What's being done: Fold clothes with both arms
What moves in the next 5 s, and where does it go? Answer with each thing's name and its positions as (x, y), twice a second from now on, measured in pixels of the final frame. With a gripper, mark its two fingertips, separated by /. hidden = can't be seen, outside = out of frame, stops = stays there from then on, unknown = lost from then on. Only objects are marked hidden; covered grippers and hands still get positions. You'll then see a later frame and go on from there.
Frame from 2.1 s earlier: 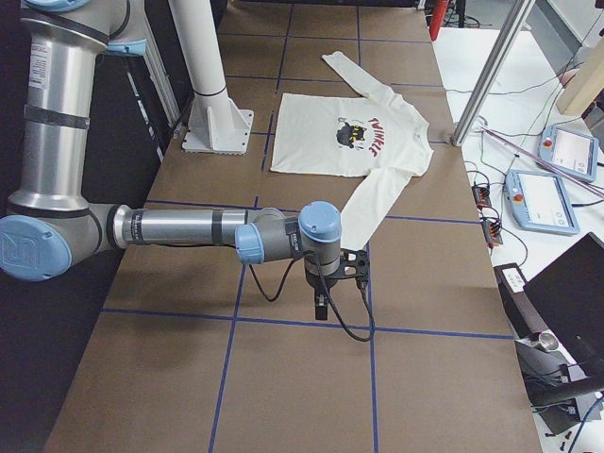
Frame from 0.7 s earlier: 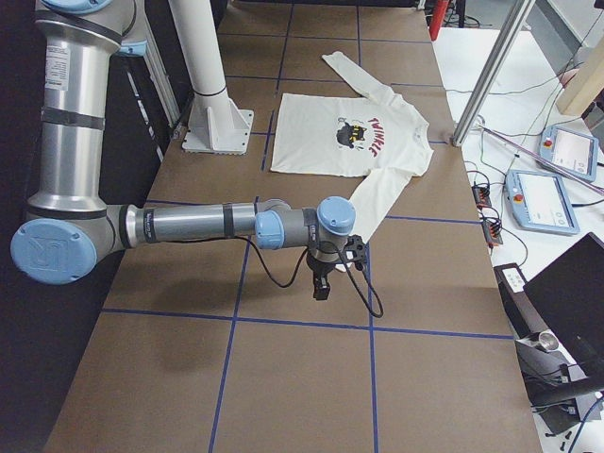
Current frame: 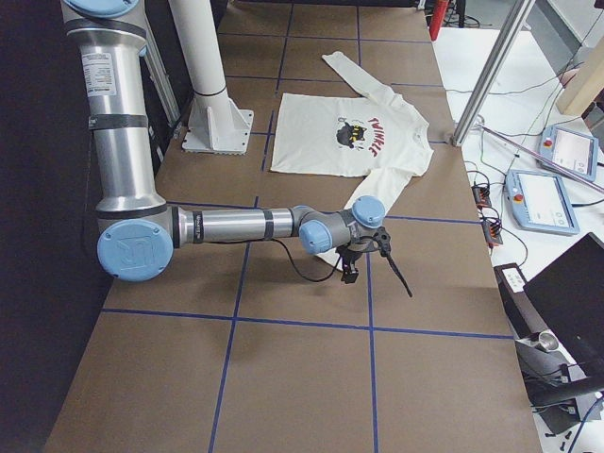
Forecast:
white long-sleeve shirt: (355, 143) (355, 143) (355, 143) (355, 141) (355, 140) (355, 138) (354, 135) (352, 133) stops
robot's left gripper: outside/(343, 1) outside/(343, 2) outside/(343, 2) outside/(343, 2) outside/(343, 2) outside/(344, 1) outside/(344, 1) outside/(345, 0) outside/(345, 1) outside/(345, 1) (349, 7)/(344, 13)
robot's right gripper: (338, 254)/(344, 279) (336, 255)/(341, 279) (338, 261)/(341, 277) (340, 268)/(340, 269) (349, 224)/(349, 224) (352, 139)/(352, 139) (353, 91)/(353, 91) (347, 86)/(347, 86) (355, 84)/(355, 85) (362, 84)/(362, 84) (364, 75)/(363, 84)

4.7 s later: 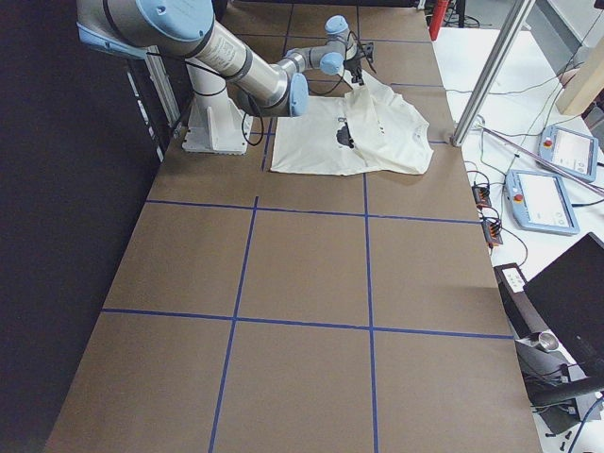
robot's left gripper: outside/(345, 2) (349, 13)/(345, 19) (350, 31)/(348, 38) (345, 42)/(344, 49) (343, 46)/(342, 51) (342, 50)/(341, 54) (341, 52)/(340, 55) (340, 53)/(340, 53) (343, 50)/(343, 50) (363, 73)/(363, 73) (368, 132)/(368, 132)
robot's right gripper: (363, 85)/(363, 85) (365, 70)/(363, 84) (371, 95)/(368, 113) (374, 121)/(370, 141) (370, 123)/(367, 145) (369, 123)/(366, 144) (369, 123)/(366, 145) (369, 125)/(365, 147) (367, 128)/(363, 151) (357, 144)/(354, 169) (353, 155)/(350, 180)

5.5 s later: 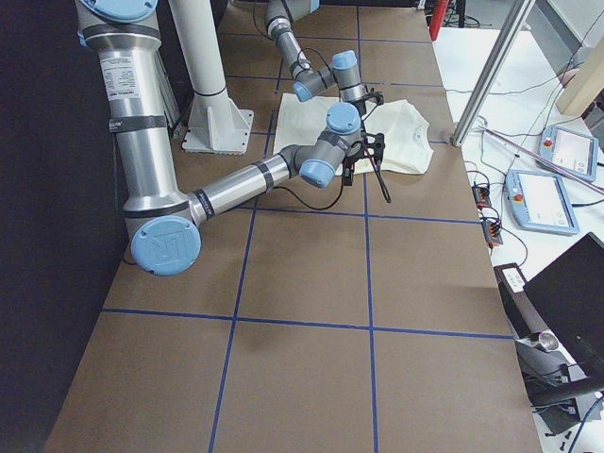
robot's left gripper: (365, 151)/(365, 151) (358, 146)/(360, 149) (342, 107)/(343, 111) (340, 77)/(340, 80) (341, 73)/(341, 76) (341, 73)/(341, 76) (341, 73)/(341, 76) (341, 73)/(341, 76) (325, 72)/(327, 75) (298, 85)/(300, 89) (287, 91)/(290, 96)
robot's right gripper: (353, 156)/(350, 181) (354, 155)/(351, 180) (339, 142)/(332, 165) (300, 139)/(292, 157) (282, 151)/(273, 166) (281, 159)/(273, 172) (277, 164)/(272, 172) (271, 167)/(271, 167) (269, 161)/(269, 161) stops

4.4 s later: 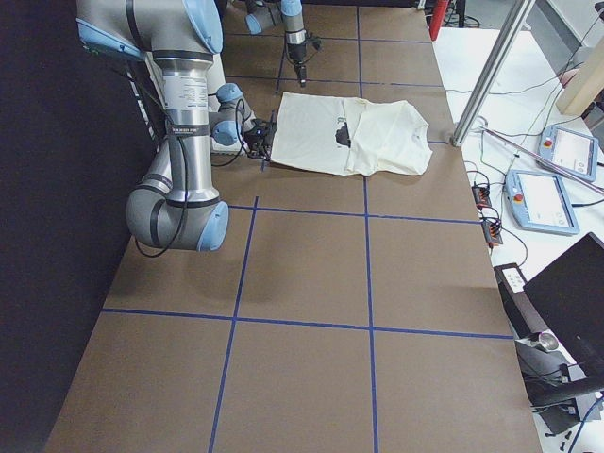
white long-sleeve shirt: (350, 135) (350, 135) (350, 135) (350, 135) (350, 135) (350, 135) (348, 135) (345, 134) (340, 132) (354, 134) (367, 137)
robot's left gripper: (303, 83)/(305, 87) (289, 90)/(291, 95) (287, 91)/(289, 97) (286, 91)/(289, 97) (286, 92)/(288, 97) (286, 93)/(287, 96) (285, 94)/(285, 94) (277, 87)/(277, 87) (273, 80)/(273, 81) (310, 77)/(310, 78) (348, 83)/(348, 83)
robot's right gripper: (269, 160)/(269, 161) (269, 160)/(268, 160) (269, 160)/(268, 160) (269, 160)/(268, 160) (269, 160)/(268, 161) (269, 160)/(268, 161) (269, 161)/(269, 161) (267, 165)/(267, 165) (268, 157)/(268, 157) (306, 150)/(305, 150) (354, 156)/(354, 156)

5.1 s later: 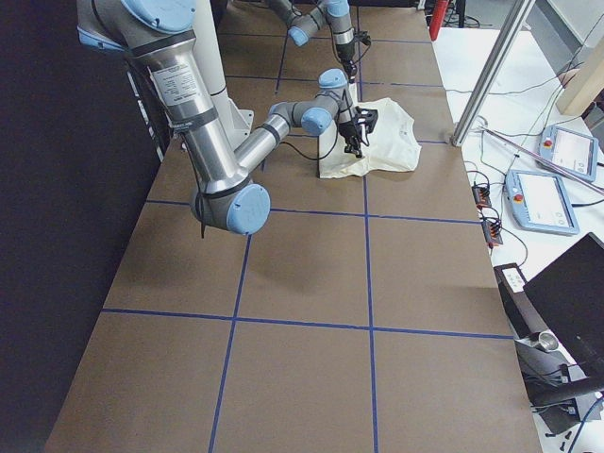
white long-sleeve shirt: (369, 137) (371, 137) (373, 136) (375, 136) (375, 136) (375, 136) (375, 136) (375, 136) (375, 136) (367, 139) (350, 147)
robot's left gripper: (352, 84)/(352, 84) (371, 84)/(371, 84) (378, 83)/(378, 84) stops
robot's right gripper: (360, 157)/(360, 157) (389, 163)/(389, 163) (397, 169)/(397, 170) (395, 171)/(395, 172) (395, 170)/(395, 170) (396, 166)/(394, 170) (385, 160)/(382, 169) (354, 166)/(348, 177) (342, 169)/(336, 179) (343, 173)/(340, 177) (346, 167)/(346, 167)

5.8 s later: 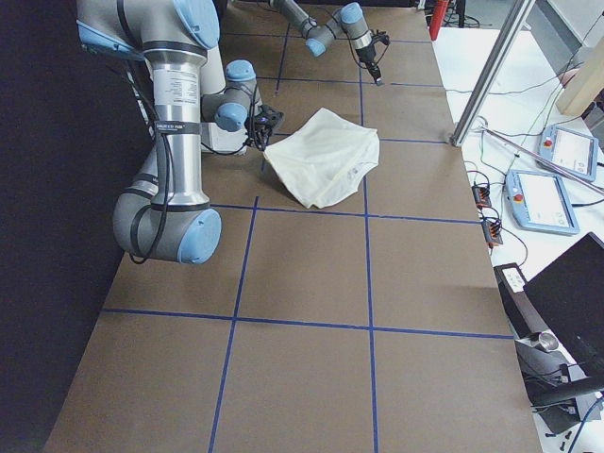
white long-sleeve shirt: (325, 158) (312, 161) (300, 164) (297, 165) (297, 165) (297, 165) (304, 160) (313, 154) (322, 148) (333, 145) (343, 141)
robot's left gripper: (378, 84)/(380, 87) (357, 89)/(359, 91) (321, 104)/(324, 105) (311, 111)/(314, 114) (310, 114)/(313, 118) (313, 115)/(315, 118) (316, 116)/(316, 117) (324, 112)/(324, 112) (362, 102)/(362, 102) (399, 111)/(399, 111) (383, 99)/(385, 100)
robot's right gripper: (266, 151)/(266, 151) (242, 142)/(236, 149) (287, 135)/(273, 150) (320, 135)/(307, 151) (323, 137)/(311, 153) (324, 139)/(311, 154) (324, 140)/(312, 155) (325, 138)/(313, 154) (324, 130)/(313, 147) (324, 122)/(313, 140) (310, 122)/(299, 140)

